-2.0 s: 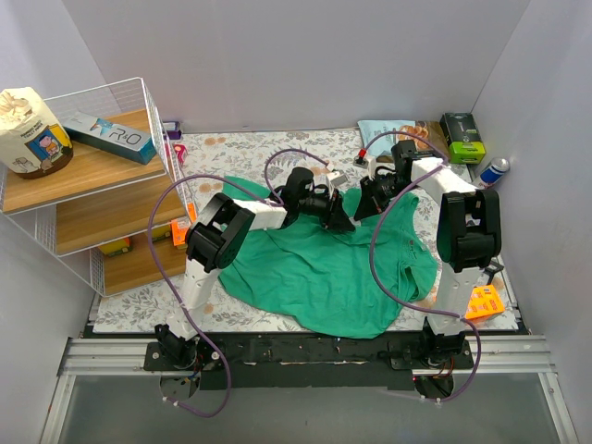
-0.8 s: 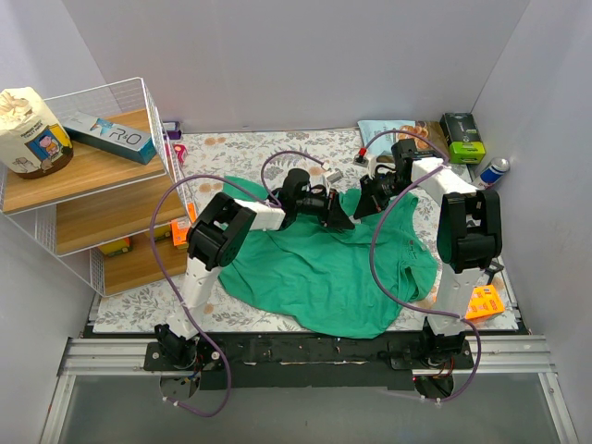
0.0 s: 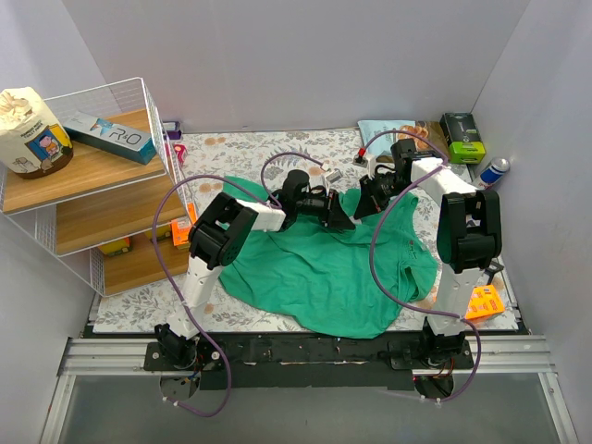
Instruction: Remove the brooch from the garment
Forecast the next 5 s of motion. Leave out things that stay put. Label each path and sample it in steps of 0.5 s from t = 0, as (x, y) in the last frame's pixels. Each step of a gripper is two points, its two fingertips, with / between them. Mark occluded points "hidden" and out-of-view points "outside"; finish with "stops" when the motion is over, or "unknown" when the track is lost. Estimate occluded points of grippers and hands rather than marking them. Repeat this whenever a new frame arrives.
round silver-blue brooch: (354, 221) (354, 221) (356, 220) (358, 222) (358, 223) (358, 223) (358, 223) (358, 225) (358, 222) (359, 213) (356, 201)
robot's left gripper: (355, 226)/(356, 227) (355, 226)/(356, 227) (356, 225)/(357, 226) (359, 228)/(359, 229) (359, 227)/(359, 228) (358, 227)/(359, 228) (358, 225)/(360, 227) (357, 228)/(360, 229) (338, 207)/(349, 210) (331, 206)/(341, 215) (321, 201)/(334, 210)
robot's right gripper: (354, 216)/(354, 216) (352, 217)/(352, 217) (351, 216)/(353, 213) (353, 220)/(355, 216) (356, 221)/(357, 220) (357, 221)/(357, 221) (357, 220)/(357, 220) (357, 226)/(357, 226) (358, 221)/(358, 221) (360, 211)/(360, 211) (354, 200)/(354, 200)

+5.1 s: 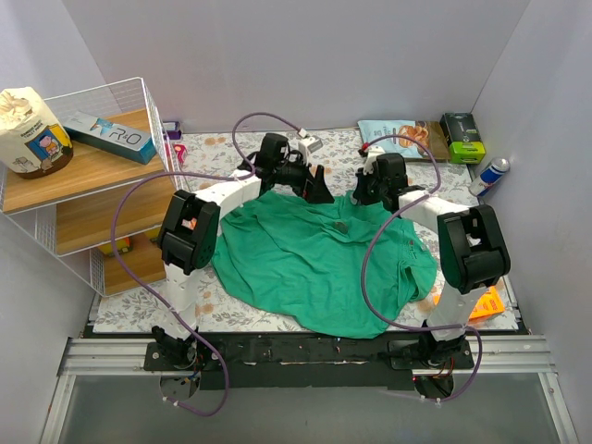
round silver-blue brooch: (354, 198) (352, 152) (349, 148) (338, 143) (332, 139) (326, 140) stops
robot's left gripper: (320, 189)/(334, 200) (321, 145)/(334, 166) (325, 120)/(336, 143) (324, 121)/(334, 142) (324, 128)/(328, 142) (325, 132)/(327, 143) (326, 135)/(327, 143) (326, 137)/(326, 143) (325, 138)/(326, 146) stops
robot's right gripper: (356, 194)/(356, 194) (353, 148)/(353, 148) (351, 143)/(351, 143) (340, 137)/(340, 137) (332, 133)/(332, 133) (326, 134)/(326, 134) stops

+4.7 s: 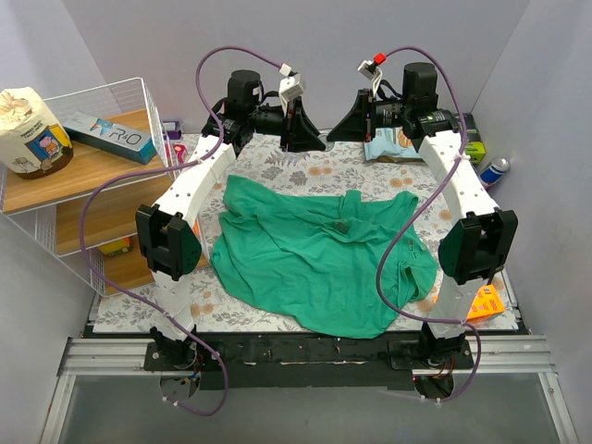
round silver-blue brooch: (326, 142) (326, 142) (325, 142) (324, 142) (322, 143) (341, 156) (376, 168) (416, 194) (440, 229) hidden hidden
robot's left gripper: (326, 142)/(326, 146) (326, 141)/(327, 145) (326, 140)/(326, 142) (325, 145)/(326, 149) (316, 152)/(320, 168) (295, 194)/(303, 206) (288, 196)/(300, 206) (281, 181)/(293, 190) (293, 177)/(302, 184) (291, 189)/(301, 196) (291, 194)/(300, 200)
robot's right gripper: (325, 136)/(325, 136) (325, 136)/(325, 136) (324, 135)/(324, 135) (323, 135)/(323, 135) (322, 135)/(322, 135) (340, 148)/(340, 148) (377, 163)/(377, 163) (418, 187)/(418, 187) (436, 224)/(436, 224) (454, 233)/(454, 233) (458, 251)/(458, 251)

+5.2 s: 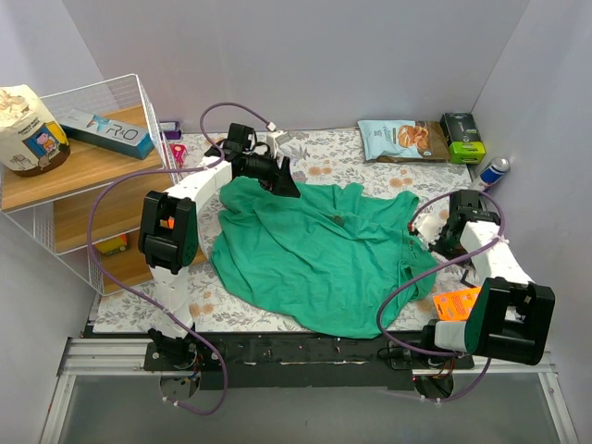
robot's left gripper: (291, 189)/(301, 195) (294, 199)/(304, 204) (293, 199)/(304, 205) (293, 199)/(304, 205) (295, 200)/(306, 206) (296, 200)/(306, 206) (296, 200)/(307, 206) (296, 201)/(307, 207) (292, 205)/(303, 212) (278, 229)/(288, 238) (273, 231)/(284, 241)
robot's right gripper: (461, 263)/(461, 263) (470, 259)/(470, 259) (475, 260)/(475, 260) (475, 269)/(475, 269) (477, 267)/(477, 267) (475, 271)/(477, 267) (473, 270)/(477, 263) (457, 263)/(461, 256) (385, 218)/(387, 211) (344, 217)/(346, 213) (340, 220)/(341, 217)

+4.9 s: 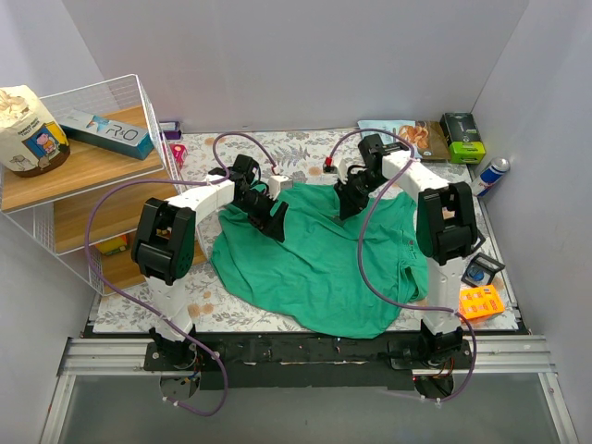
round dark brooch: (339, 220) (333, 222) (335, 223) hidden hidden hidden hidden (333, 193) stops
robot's left gripper: (273, 231)/(284, 241) (273, 231)/(284, 240) (274, 230)/(285, 239) (275, 229)/(286, 238) (276, 228)/(286, 237) (277, 227)/(288, 236) (278, 227)/(288, 236) (290, 211)/(298, 220) (316, 189)/(322, 203) (325, 204)/(326, 208) (319, 205)/(319, 207)
robot's right gripper: (340, 219)/(341, 216) (339, 222)/(339, 220) (337, 224)/(340, 219) (327, 226)/(335, 212) (331, 219)/(337, 210) (337, 209)/(342, 201) (345, 203)/(346, 202) (337, 195)/(337, 195) (337, 191)/(337, 191) (336, 191)/(336, 191) (338, 196)/(338, 196)

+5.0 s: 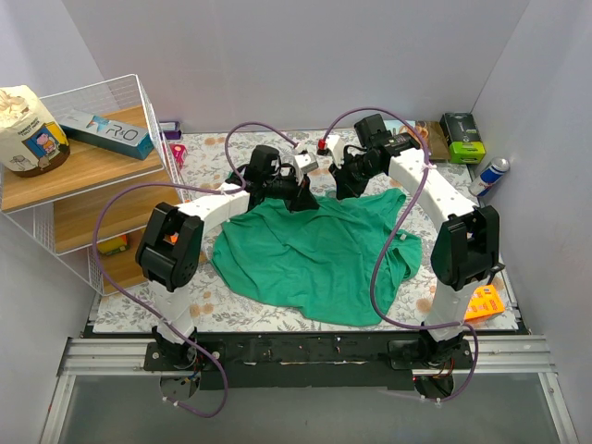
robot's left gripper: (318, 205)/(319, 206) (313, 197)/(319, 208) (326, 188)/(330, 200) (330, 197)/(332, 207) (333, 204)/(334, 211) (333, 203)/(334, 211) (331, 198)/(333, 205) (330, 196)/(332, 203) (330, 198)/(332, 205) (332, 202)/(332, 204) (329, 196)/(332, 203)

